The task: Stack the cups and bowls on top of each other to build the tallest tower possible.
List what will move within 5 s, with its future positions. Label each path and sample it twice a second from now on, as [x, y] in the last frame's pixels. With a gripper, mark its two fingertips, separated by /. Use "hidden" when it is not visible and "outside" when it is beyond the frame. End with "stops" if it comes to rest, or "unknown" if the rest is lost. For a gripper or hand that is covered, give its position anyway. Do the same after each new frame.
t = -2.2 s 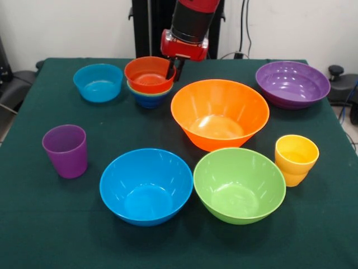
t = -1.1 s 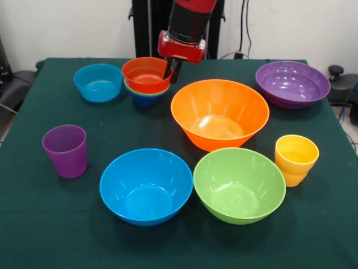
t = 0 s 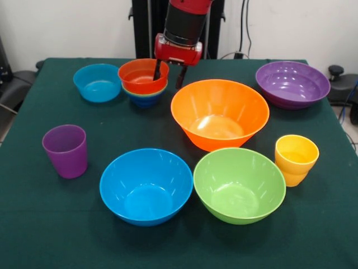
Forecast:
gripper: [177, 88]/[161, 86] [181, 91]/[164, 88] [182, 89]/[165, 87] [177, 77]/[159, 73] [174, 69]/[156, 64] [175, 68]/[157, 64] [177, 70]/[159, 65] [179, 75]/[161, 71] [182, 83]/[164, 79] [183, 86]/[166, 84] [183, 88]/[167, 86]

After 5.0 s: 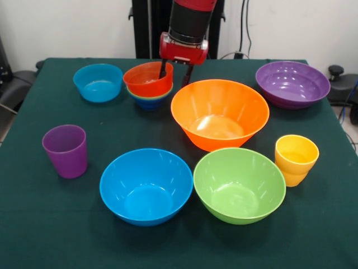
small red bowl: [149, 80] [151, 80] [156, 78] [158, 77] [158, 81] [156, 80] [157, 83] [158, 81] [159, 80] [159, 74] [159, 71]
small green bowl: [150, 89] [151, 89] [155, 88] [158, 87] [158, 88] [159, 89] [159, 89] [159, 89] [159, 88] [159, 85] [159, 83]
small dark blue bowl: [150, 94] [151, 94] [155, 93] [158, 92] [158, 94] [159, 94] [159, 94] [159, 94] [159, 93] [159, 90] [159, 89]
gripper: [184, 88]/[167, 85] [184, 92]/[168, 89] [186, 95]/[169, 93] [185, 95]/[168, 93] [180, 90]/[163, 87] [176, 82]/[158, 78] [179, 78]/[160, 75] [181, 80]/[162, 76] [182, 84]/[164, 80] [184, 90]/[166, 87] [184, 92]/[166, 90]

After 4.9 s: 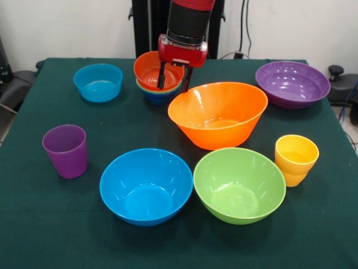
large orange bowl: [218, 115] [223, 117] [226, 118] stops
gripper: [183, 92]/[166, 90] [185, 91]/[167, 88] [187, 84]/[168, 81] [182, 80]/[163, 77] [175, 78]/[156, 74] [175, 77]/[157, 73] [177, 77]/[160, 73] [179, 73]/[162, 70] [182, 74]/[165, 71] [186, 78]/[170, 76] [186, 78]/[170, 76]

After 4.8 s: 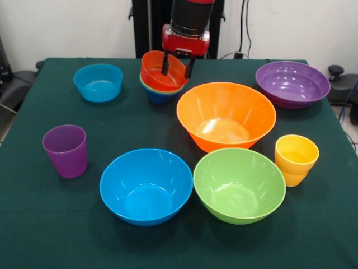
gripper: [186, 79]/[170, 76] [186, 78]/[169, 75] [183, 75]/[166, 73] [177, 73]/[159, 69] [174, 74]/[157, 70] [176, 76]/[159, 73] [176, 76]/[159, 73] [176, 77]/[159, 74] [174, 79]/[158, 77] [174, 82]/[158, 80] [174, 82]/[158, 81]

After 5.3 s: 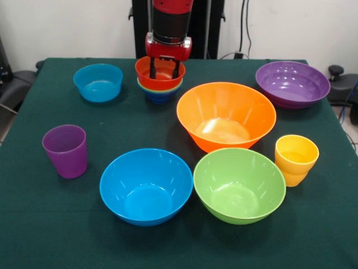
gripper: [174, 82]/[158, 81] [173, 84]/[157, 82] [174, 85]/[157, 84] [174, 81]/[157, 80] [169, 66]/[151, 63] [158, 54]/[138, 50] [146, 54]/[127, 51] [145, 63]/[126, 61] [140, 73]/[122, 71] [135, 75]/[116, 73] [131, 77]/[112, 74]

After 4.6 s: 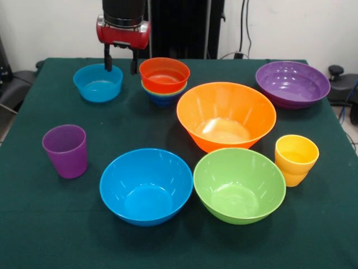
small light blue bowl: [98, 83] [98, 83] [98, 83] [98, 83] [98, 83] [98, 83] [96, 82] [95, 82] [94, 82] [91, 82] [87, 81]
gripper: [134, 75]/[116, 73] [130, 77]/[112, 75] [128, 79]/[110, 77] [129, 84]/[112, 83] [132, 89]/[115, 88] [128, 87]/[112, 86] [124, 85]/[107, 84] [122, 87]/[106, 86] [126, 91]/[110, 91] [117, 91]/[117, 91] [115, 88]/[115, 88]

